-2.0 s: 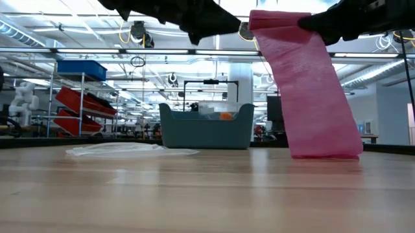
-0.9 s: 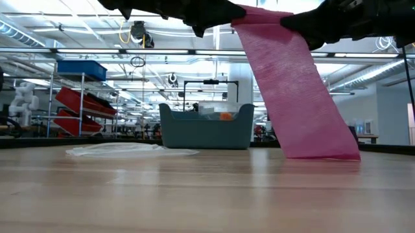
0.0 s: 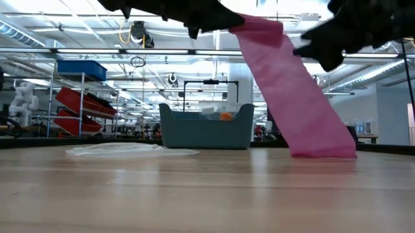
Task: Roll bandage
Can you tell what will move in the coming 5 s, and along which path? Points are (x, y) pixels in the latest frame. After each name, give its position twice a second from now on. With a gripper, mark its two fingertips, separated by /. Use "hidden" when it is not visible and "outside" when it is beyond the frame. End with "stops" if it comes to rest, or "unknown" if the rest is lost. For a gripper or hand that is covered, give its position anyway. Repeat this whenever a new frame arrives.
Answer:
pink bandage: (292, 87) (285, 78) (287, 77) (295, 81) (291, 66) (283, 46) (276, 26) (268, 28) (270, 23) (283, 40) (297, 49)
robot's left gripper: (242, 22)/(242, 21) (243, 17)/(243, 17) (244, 12)/(245, 12) (241, 10)/(241, 10) (241, 14)/(241, 14) (239, 27)/(239, 26) (236, 33)/(237, 33) (237, 21)/(237, 21) (230, 2)/(229, 1) outside outside
robot's right gripper: (300, 37)/(293, 51) (301, 17)/(295, 28) (293, 48)/(291, 55) (288, 54)/(288, 54) (294, 52)/(294, 52) outside outside (260, 10)/(260, 20) (264, 16)/(265, 39) (271, 2)/(267, 28) (277, 30)/(276, 54)

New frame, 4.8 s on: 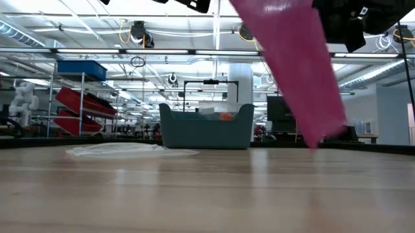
pink bandage: (293, 53) (303, 43) (283, 47) (265, 58) (270, 50) (275, 51) (278, 38) (276, 4) (274, 3) (271, 3) (270, 3)
robot's left gripper: outside outside outside outside outside outside outside (244, 11)/(244, 11) (244, 7)/(244, 7) (245, 4)/(244, 4) (245, 0)/(244, 0)
robot's right gripper: (283, 10)/(282, 36) (285, 73)/(283, 85) (305, 69)/(298, 84) (299, 72)/(295, 85) (287, 69)/(286, 78) (280, 66)/(279, 69) (287, 42)/(287, 42) outside outside outside (264, 18)/(265, 28)

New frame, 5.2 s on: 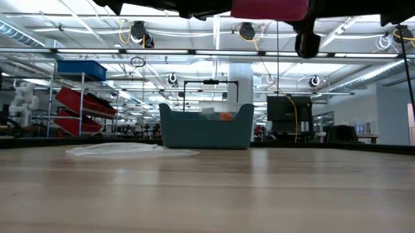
pink bandage: (270, 3) (271, 2) (271, 1) (270, 2) (273, 0) (268, 4) (265, 5) (264, 8) (265, 16) (270, 46) (275, 76)
robot's left gripper: outside outside outside outside outside outside outside outside (242, 11)/(242, 11) (254, 57)/(254, 57) (258, 111)/(258, 112)
robot's right gripper: outside/(262, 14) outside/(258, 21) outside/(265, 15) (277, 1)/(270, 27) outside/(292, 22) (295, 18)/(284, 39) (282, 25)/(281, 26) outside outside (282, 41)/(282, 41) (316, 82)/(314, 97)

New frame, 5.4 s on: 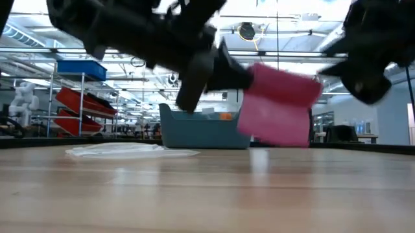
pink bandage: (279, 102) (274, 28) (269, 8) (270, 8) (270, 8) (270, 12) (269, 14) (270, 10) (271, 8) (271, 9) (273, 20)
robot's left gripper: (261, 83)/(262, 84) outside outside outside outside outside (245, 3)/(245, 3) outside outside outside outside
robot's right gripper: (322, 58)/(318, 74) outside outside outside outside outside outside outside/(308, 2) outside outside outside

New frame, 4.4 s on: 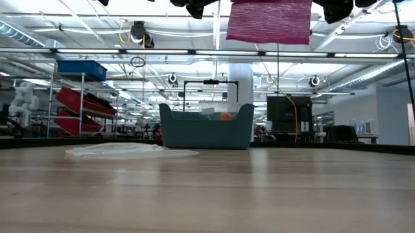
pink bandage: (270, 8) (272, 19) (274, 20) (275, 18) (273, 26) (272, 21) (273, 19) (270, 25) (266, 25) (263, 24) (259, 27)
robot's left gripper: outside outside outside outside (250, 19)/(251, 3) (250, 8)/(250, 6) (251, 10)/(251, 8) (250, 12)/(251, 11) (248, 12)/(247, 13) (242, 17)/(242, 18) (239, 21)/(239, 23)
robot's right gripper: outside outside outside outside (292, 2)/(292, 1) outside outside outside (319, 6)/(314, 23) outside/(301, 24) (295, 0)/(289, 26)

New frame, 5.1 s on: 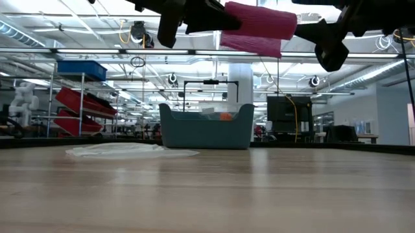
pink bandage: (258, 27) (260, 32) (261, 36) (263, 39) (269, 29) (270, 26) (275, 41) (289, 83) (303, 125) (300, 133) (297, 142)
robot's left gripper: (239, 21)/(239, 23) (241, 21)/(241, 22) (248, 19)/(249, 16) (247, 28)/(248, 20) (251, 17)/(251, 3) (250, 22)/(252, 9) (250, 14)/(250, 10) (242, 30)/(241, 28) (273, 113)/(273, 114) (268, 136)/(269, 139) (263, 147)/(262, 148)
robot's right gripper: (293, 2)/(287, 27) (283, 18)/(281, 26) (282, 29)/(282, 29) (284, 29)/(284, 29) (295, 20)/(295, 20) (292, 29)/(292, 29) (293, 26)/(290, 26) outside (324, 51)/(319, 60) (297, 80)/(297, 81) (287, 102)/(287, 102)

